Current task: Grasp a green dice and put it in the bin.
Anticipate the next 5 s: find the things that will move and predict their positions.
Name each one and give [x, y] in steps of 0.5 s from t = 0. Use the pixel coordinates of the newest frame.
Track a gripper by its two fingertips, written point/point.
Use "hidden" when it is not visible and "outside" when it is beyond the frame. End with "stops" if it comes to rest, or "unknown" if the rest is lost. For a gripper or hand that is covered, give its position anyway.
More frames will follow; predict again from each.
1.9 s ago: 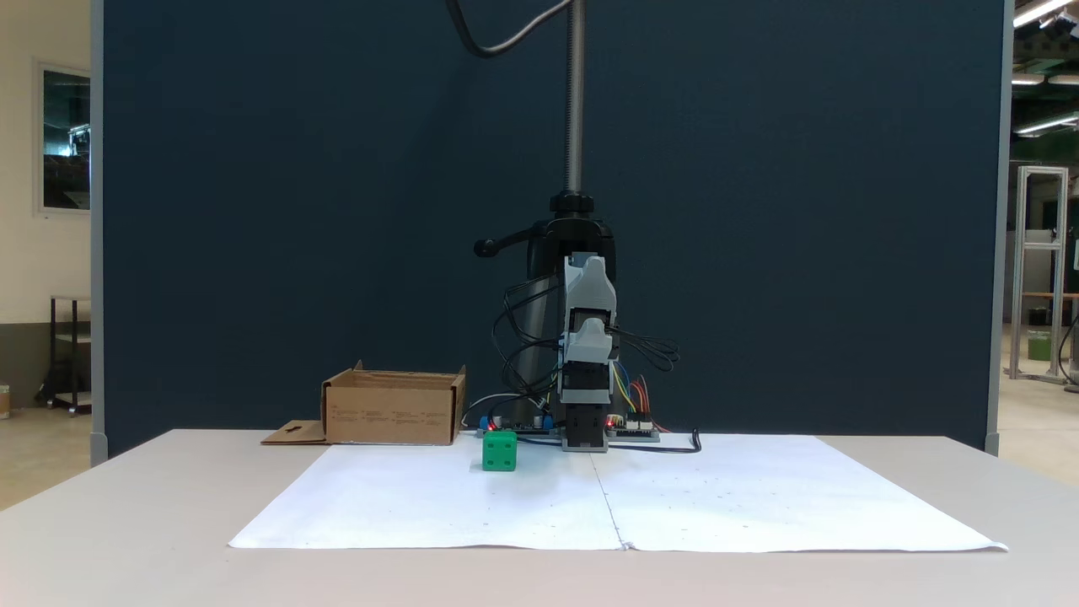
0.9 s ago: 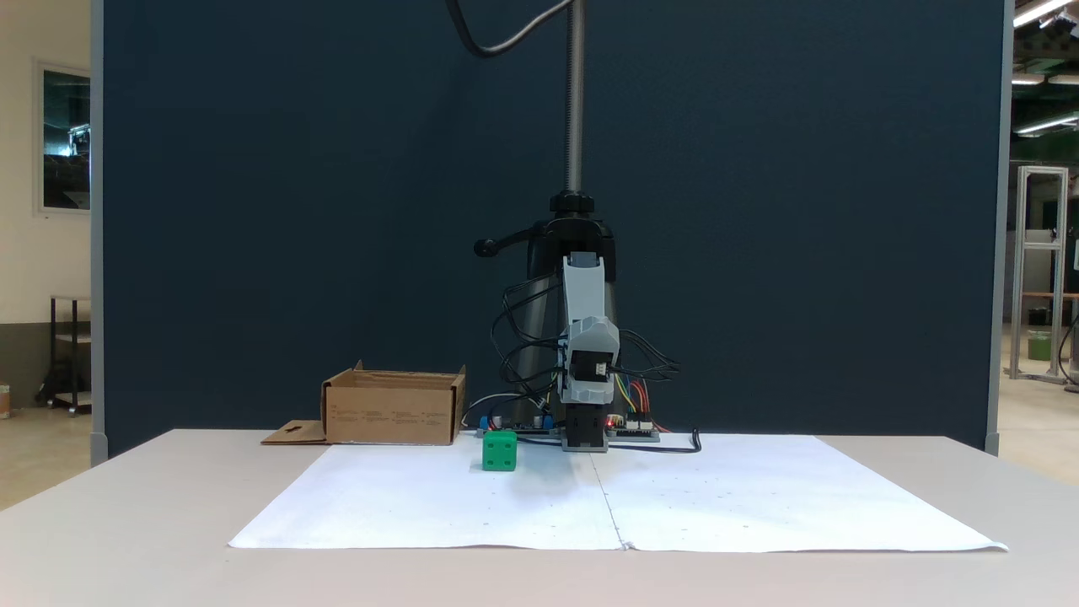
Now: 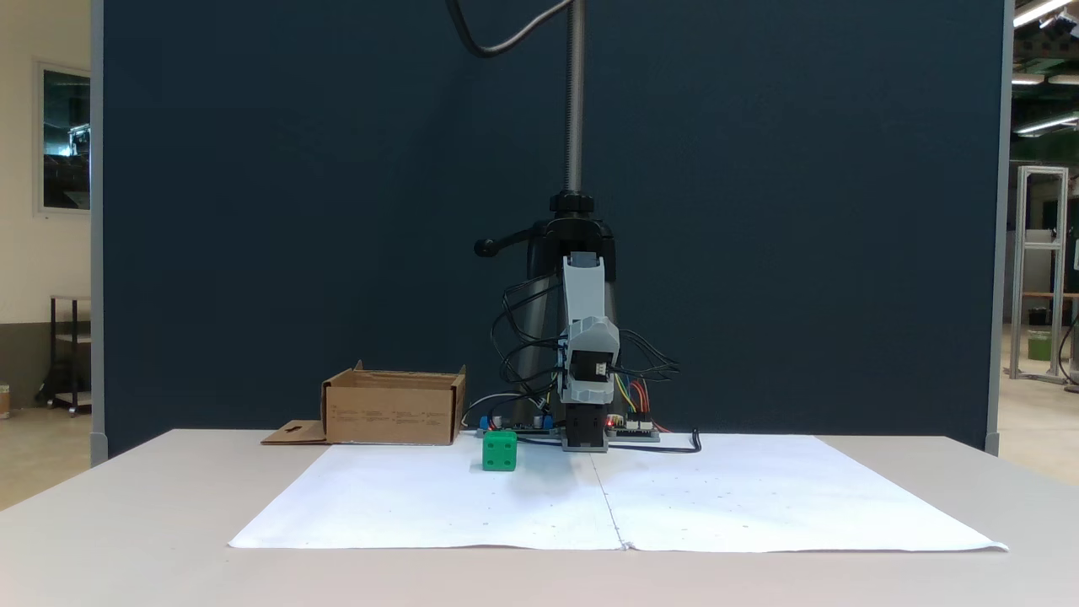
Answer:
grey robot gripper: [590, 317]/[592, 324] [594, 344]/[594, 352] [588, 425]/[588, 431] [574, 384]/[577, 394] [525, 357]/[542, 376] [509, 383]/[524, 391] [508, 394]/[523, 396] [507, 405]/[522, 401] [503, 416]/[517, 411] [500, 427]/[510, 423] [502, 438]/[508, 433]

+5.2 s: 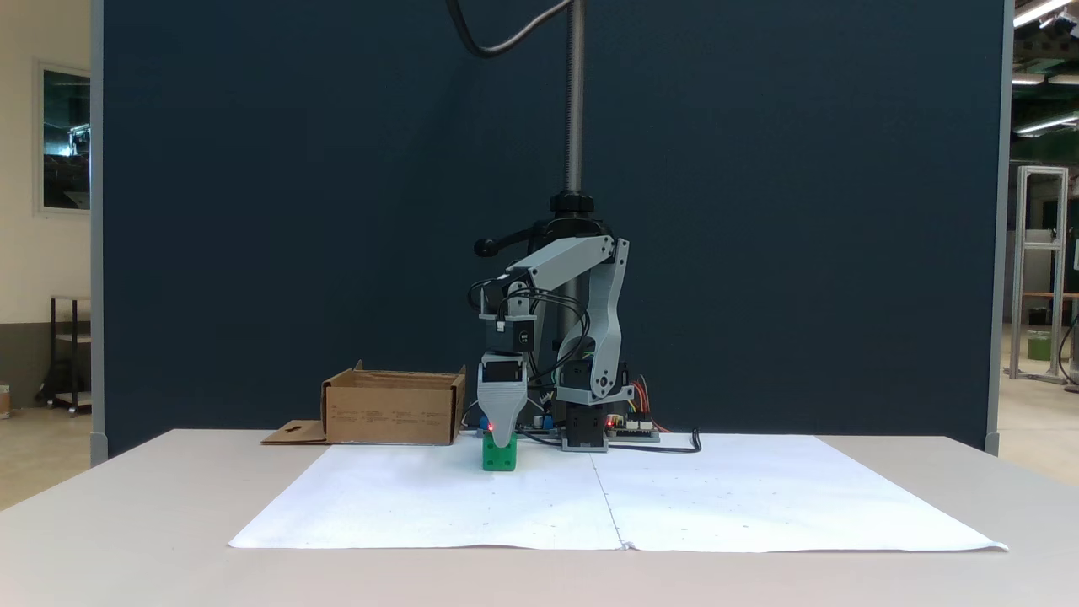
green dice: [499, 450] [499, 450] [499, 450] [499, 450] [499, 450] [481, 438] [405, 378] [398, 370] [391, 362] hidden hidden
grey robot gripper: [501, 445]/[507, 438] [494, 455]/[506, 447] [497, 462]/[506, 452] [491, 467]/[505, 454] [486, 472]/[504, 457] [464, 455]/[487, 447] [371, 379]/[411, 396] [369, 373]/[407, 388] [368, 367]/[404, 379] [359, 352]/[405, 375] [348, 306]/[386, 347]

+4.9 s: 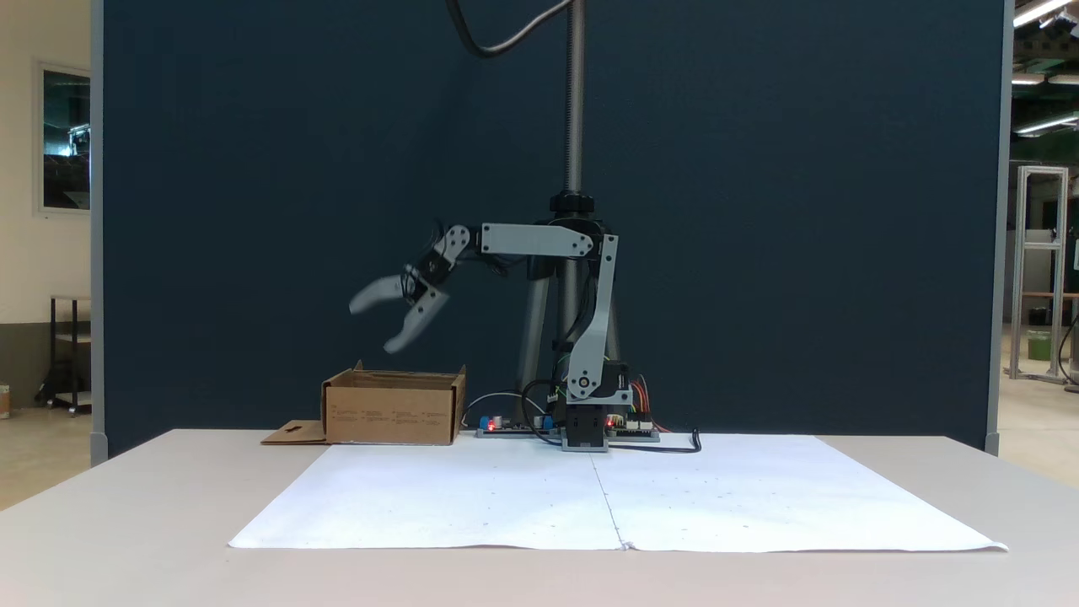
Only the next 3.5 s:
grey robot gripper: [351, 310]/[388, 349] [339, 288]/[381, 339] [470, 293]/[501, 353] [572, 364]/[582, 420] [582, 388]/[585, 447] [583, 366]/[585, 430] [587, 315]/[588, 325] [589, 284]/[591, 291]

